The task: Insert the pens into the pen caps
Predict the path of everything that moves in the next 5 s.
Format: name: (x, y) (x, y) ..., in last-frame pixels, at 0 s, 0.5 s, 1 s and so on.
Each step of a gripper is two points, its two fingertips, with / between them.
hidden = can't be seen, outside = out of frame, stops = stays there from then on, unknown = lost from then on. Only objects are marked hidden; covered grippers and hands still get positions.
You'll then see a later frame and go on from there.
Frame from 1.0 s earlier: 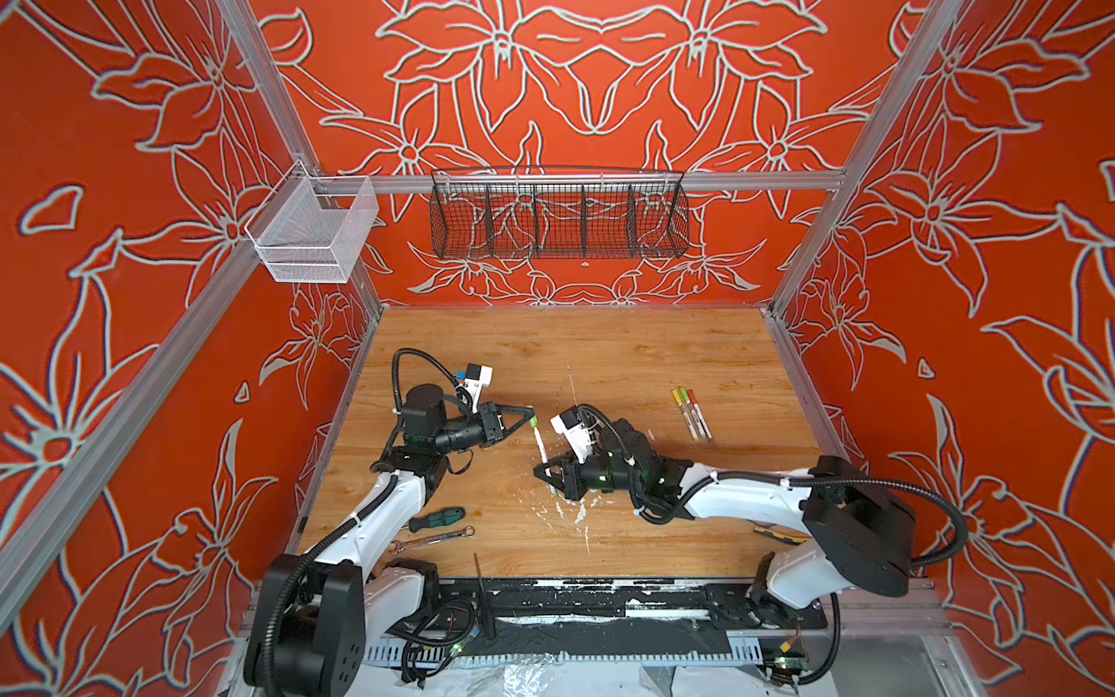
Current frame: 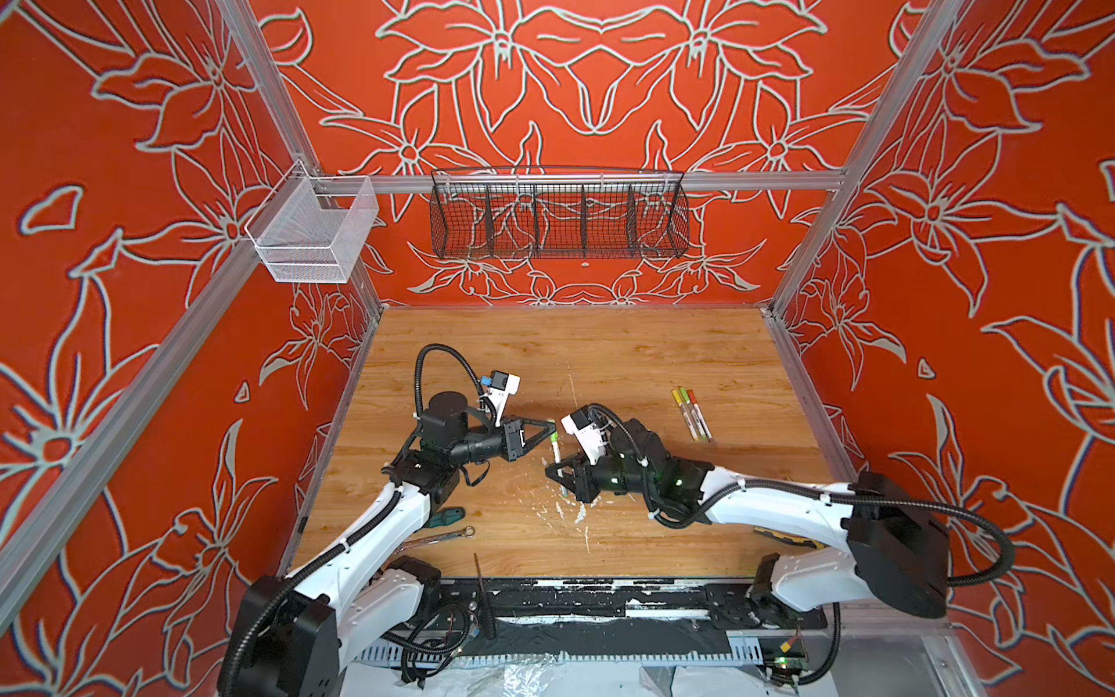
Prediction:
white pen with green cap: (556, 451) (570, 458) (577, 452) (580, 439) (577, 427) (574, 411) (600, 376) (632, 397) (663, 419) hidden (666, 416)
left gripper: (554, 423)/(552, 430) (570, 429)/(568, 438) (575, 426)/(573, 435) (577, 416)/(575, 425) (574, 405)/(572, 413) (572, 394)/(570, 401) (571, 423)/(575, 432) (555, 432)/(571, 452) (539, 441)/(567, 471) (537, 441)/(568, 471) (528, 433)/(565, 455)
right gripper: (549, 467)/(547, 474) (558, 470)/(556, 477) (566, 465)/(564, 472) (571, 453)/(569, 460) (567, 441)/(565, 448) (563, 424)/(562, 431) (588, 387)/(584, 394) (627, 406)/(621, 410) (666, 424)/(659, 427) (672, 422)/(664, 424) (679, 417)/(667, 419)

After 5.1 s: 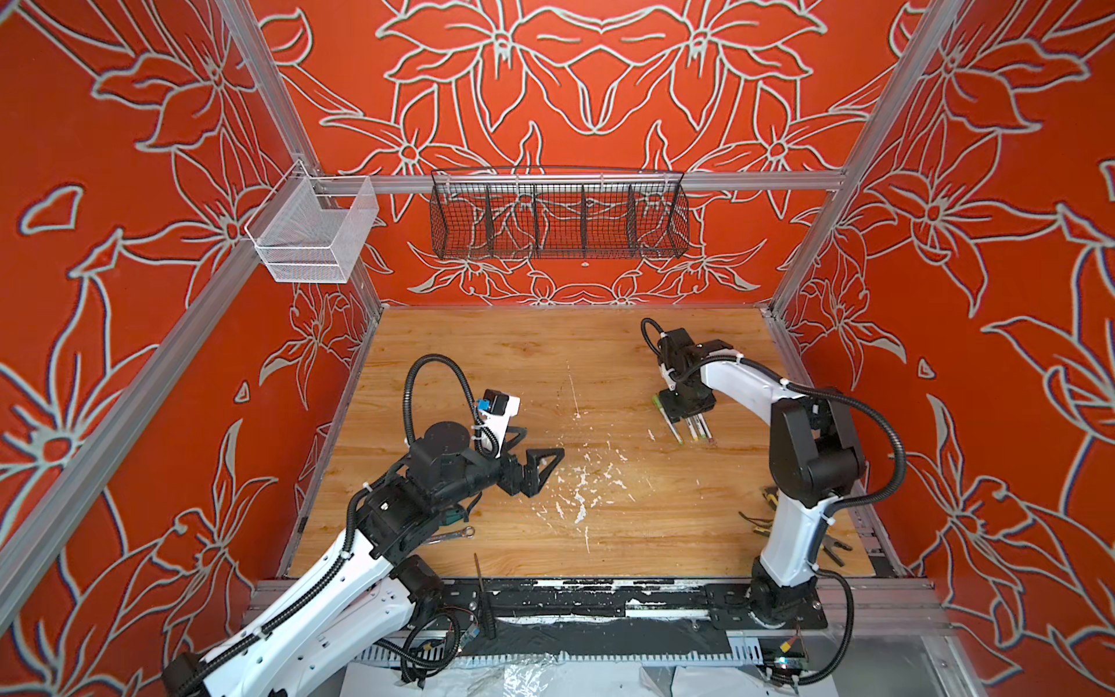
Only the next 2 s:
left gripper: (526, 432)/(564, 453) (504, 406)/(505, 429) (485, 409)/(487, 431) (474, 423)/(476, 446) (476, 415)/(479, 439)
right gripper: (679, 416)/(667, 418) (664, 403)/(672, 427) (685, 413)/(688, 437) (702, 415)/(700, 439) (704, 411)/(700, 436)

